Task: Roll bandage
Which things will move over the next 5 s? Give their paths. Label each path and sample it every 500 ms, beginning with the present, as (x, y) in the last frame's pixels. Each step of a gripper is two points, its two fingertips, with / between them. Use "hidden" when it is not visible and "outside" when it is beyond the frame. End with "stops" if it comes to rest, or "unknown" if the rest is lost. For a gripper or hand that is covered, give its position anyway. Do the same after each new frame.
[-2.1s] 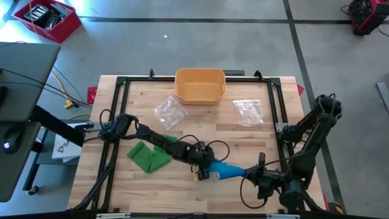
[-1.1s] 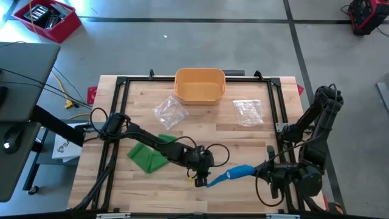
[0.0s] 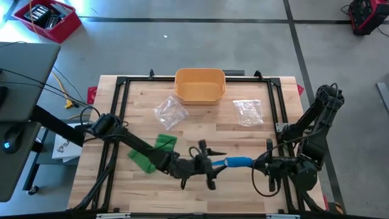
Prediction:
blue elastic bandage: (235, 162) (234, 163) (230, 166) (225, 169) (229, 171) (233, 172) (240, 173) (243, 175) (245, 175) (244, 171) (245, 170)
robot's left gripper: (227, 154)/(230, 164) (230, 166)/(230, 167) (226, 183)/(226, 183) (222, 197)/(222, 197) (220, 185)/(220, 190) (218, 183)/(218, 190) (221, 178)/(221, 186) (227, 185)/(227, 190) (232, 179)/(232, 183) (234, 177)/(235, 181) (231, 172)/(232, 176)
robot's right gripper: (246, 164)/(246, 164) (246, 164)/(246, 164) (242, 157)/(242, 157) (234, 152)/(234, 152) (246, 168)/(246, 168) (252, 170)/(252, 170) (254, 165)/(254, 165) (257, 172)/(257, 172) (256, 172)/(256, 172) (254, 169)/(254, 169) (254, 169)/(254, 169)

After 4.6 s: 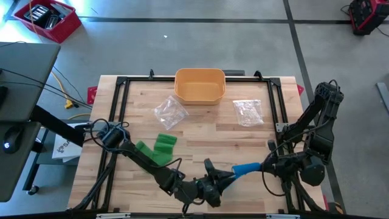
blue elastic bandage: (244, 170) (245, 170) (244, 170) (242, 170) (235, 165) (229, 161) (229, 162) (230, 163) (230, 165) (233, 161) (235, 158)
robot's left gripper: (234, 175)/(235, 179) (230, 171)/(231, 175) (235, 169)/(236, 173) (235, 170)/(235, 171) (225, 162)/(225, 163) (221, 165)/(221, 165) (224, 168)/(224, 168) (224, 167)/(224, 167) (221, 160)/(221, 161) (219, 161)/(219, 161) (219, 182)/(219, 183)
robot's right gripper: (254, 169)/(254, 169) (254, 169)/(254, 169) (254, 169)/(254, 169) (254, 169)/(254, 169) (255, 168)/(253, 161) (245, 163)/(245, 157) (237, 162)/(234, 153) (235, 167)/(231, 158) (238, 181)/(238, 181) (257, 196)/(257, 196) (251, 133)/(251, 133)

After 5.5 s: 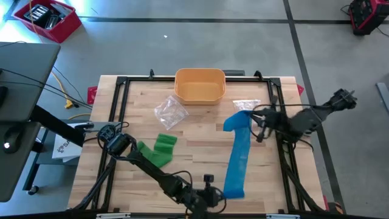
blue elastic bandage: (238, 154) (229, 170) (228, 167) (227, 165) (227, 166) (227, 169) (226, 172) (226, 169) (227, 171) (224, 171) (222, 173)
robot's left gripper: (223, 199)/(223, 199) outside (222, 204)/(222, 204) (223, 199)/(223, 199) (221, 200)/(221, 200) (219, 198)/(219, 199) (219, 199)/(219, 199) (219, 198)/(219, 199) (219, 198)/(219, 199) (219, 199)/(219, 199) (216, 200)/(216, 200)
robot's right gripper: (244, 111)/(244, 111) (233, 117)/(233, 117) (226, 132)/(226, 132) (224, 136)/(226, 132) (227, 140)/(227, 135) (226, 146)/(227, 139) (229, 152)/(229, 145) (229, 148)/(230, 140) (233, 151)/(233, 142) (230, 152)/(230, 143) (242, 158)/(240, 149)

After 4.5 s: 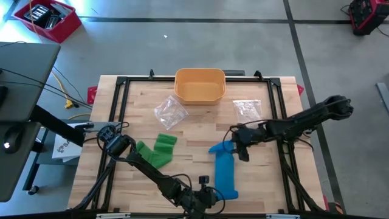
robot's left gripper: (219, 199)/(219, 199) (216, 200)/(216, 200) (216, 200)/(216, 200) (216, 200)/(216, 200) (213, 206)/(213, 206) (199, 216)/(199, 216) (209, 205)/(209, 206) (222, 196)/(222, 197) stops
robot's right gripper: (230, 152)/(230, 143) (242, 158)/(240, 149) (226, 163)/(226, 154) (222, 158)/(222, 153) (227, 141)/(227, 141) (232, 131)/(232, 131) (228, 140)/(228, 140) (229, 145)/(228, 139) (230, 156)/(228, 149) (228, 160)/(228, 153) (225, 154)/(225, 153)

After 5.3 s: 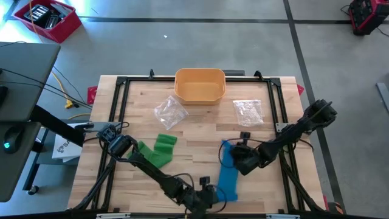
blue elastic bandage: (229, 173) (219, 175) (223, 177) (226, 193) (231, 195) (221, 174) (218, 168) (219, 172) (221, 176) (224, 178) (226, 179)
robot's left gripper: (219, 202)/(219, 202) (206, 213)/(206, 213) (218, 207)/(218, 207) (215, 217)/(215, 217) (223, 204)/(223, 205) (209, 163)/(209, 164) (216, 183)/(216, 184) (215, 187)/(215, 187) (217, 199)/(217, 199) outside (222, 212)/(222, 212)
robot's right gripper: (231, 145)/(231, 145) (232, 132)/(232, 132) (227, 123)/(227, 123) (225, 120)/(225, 120) (229, 128)/(229, 128) (233, 142)/(233, 142) (226, 155)/(226, 151) (220, 172)/(218, 165) (219, 155)/(219, 155) (222, 135)/(222, 135) (222, 147)/(222, 147)

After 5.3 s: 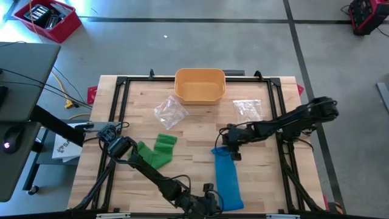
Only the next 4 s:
blue elastic bandage: (227, 179) (227, 182) (226, 181) (226, 177) (226, 171) (227, 165) (226, 162) (224, 162) (223, 164)
robot's left gripper: (222, 211)/(222, 212) (221, 211)/(221, 211) (220, 210)/(220, 210) (212, 213)/(212, 214) outside (221, 208)/(221, 208) (221, 197)/(221, 197) stops
robot's right gripper: (223, 148)/(222, 144) (224, 156)/(223, 151) (225, 155)/(224, 153) (226, 148)/(226, 148) (237, 114)/(237, 114) (226, 118)/(226, 118) (225, 123)/(225, 122) (227, 129)/(228, 123) (235, 157)/(234, 150)

